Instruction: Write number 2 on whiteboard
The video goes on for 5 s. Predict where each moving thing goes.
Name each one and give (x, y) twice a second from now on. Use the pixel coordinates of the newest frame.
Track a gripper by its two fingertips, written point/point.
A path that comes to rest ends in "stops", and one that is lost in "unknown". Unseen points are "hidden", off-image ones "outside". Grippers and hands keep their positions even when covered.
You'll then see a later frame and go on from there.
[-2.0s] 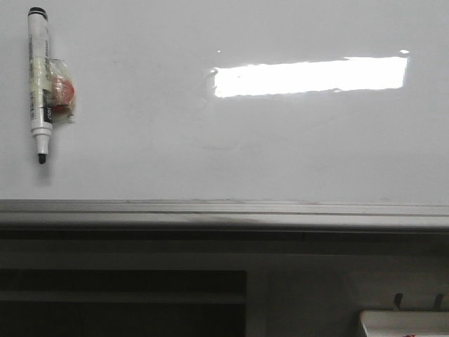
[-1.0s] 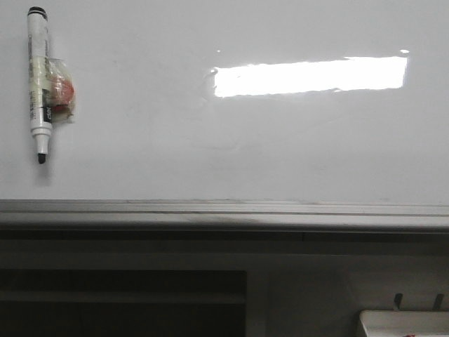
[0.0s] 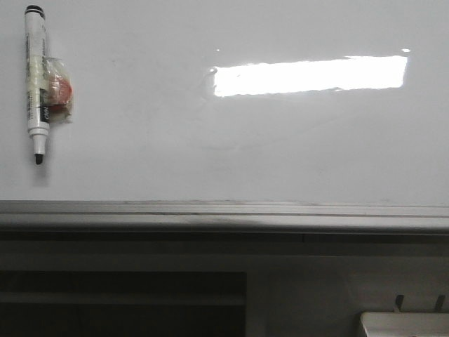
white marker with taped red magnet: (43, 85) (43, 85) (43, 85) (43, 85) (43, 85) (43, 85) (69, 84) (120, 72) (188, 125) (185, 132) (183, 82)
left gripper: outside outside outside outside (32, 94)/(4, 79) (71, 121)/(32, 107) (84, 133)/(56, 121) (115, 140)/(98, 128) (143, 199)/(132, 164) (143, 202)/(133, 167) outside
right gripper: outside outside outside outside outside outside outside outside (215, 188)/(277, 116) (145, 133)/(203, 133) outside

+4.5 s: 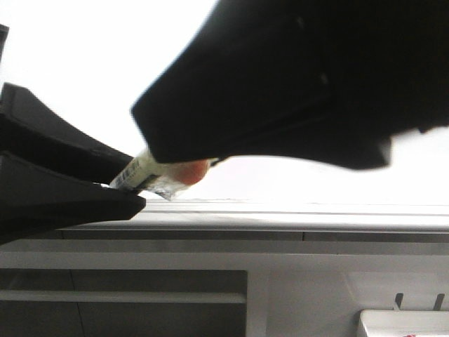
white marker with taped red magnet: (185, 132) (183, 82) (180, 33) (187, 4) (188, 7) (193, 7) (254, 21) (202, 77) (249, 81) (257, 63) (186, 48)
left gripper: (143, 202)/(133, 167) outside outside outside outside outside outside outside outside outside (102, 61)/(77, 32)
right gripper: (145, 133)/(203, 133) outside outside outside outside outside outside (181, 63)/(208, 62) (253, 49)/(277, 48) (270, 26)/(294, 23) (200, 7)/(228, 1)

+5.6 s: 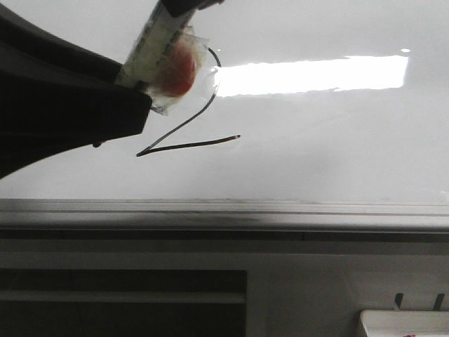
white marker with taped red magnet: (158, 51) (138, 49) (68, 55) (30, 94) (41, 90) (38, 92) stops
left gripper: (147, 114)/(126, 81) (135, 107)/(114, 82) (80, 93)/(56, 87) (42, 128)/(18, 115) (54, 124)/(22, 71) (59, 121)/(22, 70) outside outside outside outside outside
right gripper: (170, 6)/(200, 0) outside outside outside outside outside outside outside (411, 90)/(416, 69) (412, 93)/(417, 74) (412, 87)/(417, 67)

